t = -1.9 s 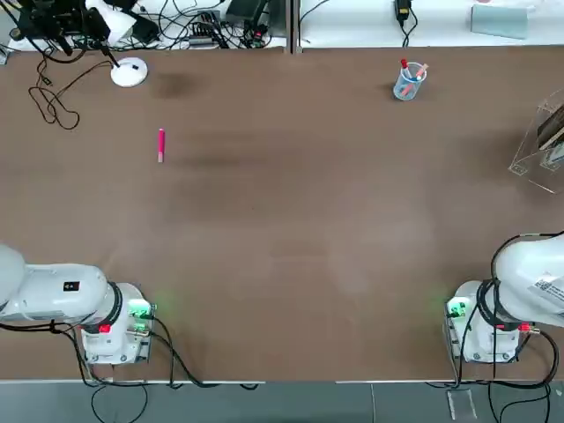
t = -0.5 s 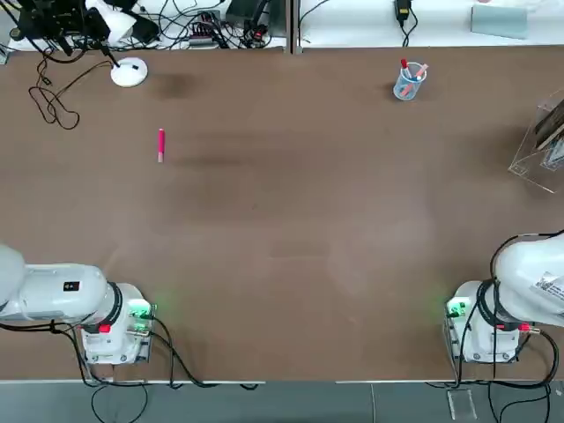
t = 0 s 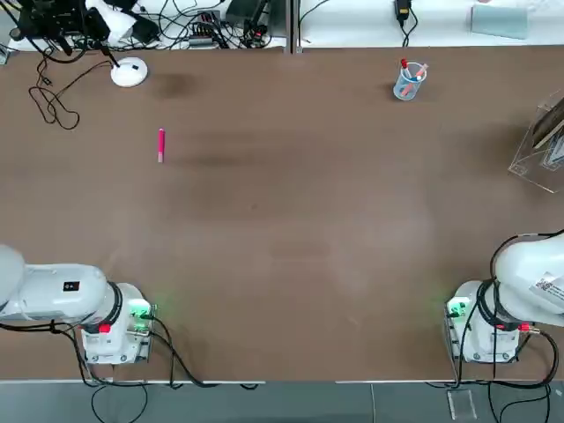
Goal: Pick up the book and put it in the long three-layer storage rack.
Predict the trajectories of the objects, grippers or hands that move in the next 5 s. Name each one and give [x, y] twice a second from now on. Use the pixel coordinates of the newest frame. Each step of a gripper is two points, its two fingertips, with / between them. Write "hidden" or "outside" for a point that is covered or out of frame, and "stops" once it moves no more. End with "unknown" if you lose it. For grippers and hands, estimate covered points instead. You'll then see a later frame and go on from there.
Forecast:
dark-covered book: [553, 123] [552, 123] [552, 121] [549, 127] [546, 133] stops
left gripper: [70, 54]/[107, 53] [70, 54]/[107, 53] [70, 54]/[107, 53] [70, 54]/[107, 53] [70, 54]/[107, 53] [70, 54]/[107, 53] [70, 54]/[107, 53] [69, 52]/[107, 51] [67, 48]/[105, 48] [63, 45]/[101, 44] [58, 42]/[97, 41]

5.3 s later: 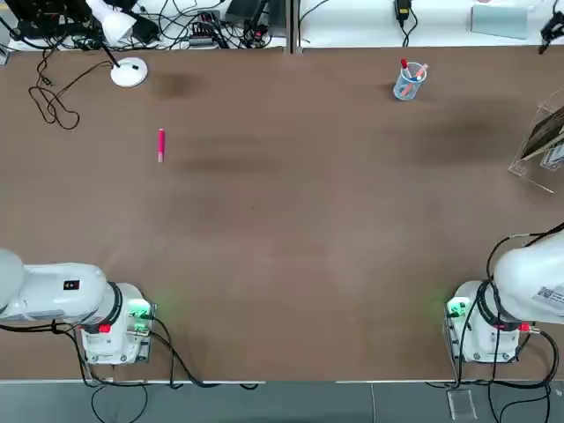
right gripper: [540, 53]/[562, 57] [524, 39]/[557, 41] [510, 36]/[543, 35] [494, 29]/[528, 28] [477, 18]/[512, 18] [485, 20]/[523, 18] [493, 21]/[533, 18] [498, 21]/[539, 19] [499, 23]/[540, 20] stops

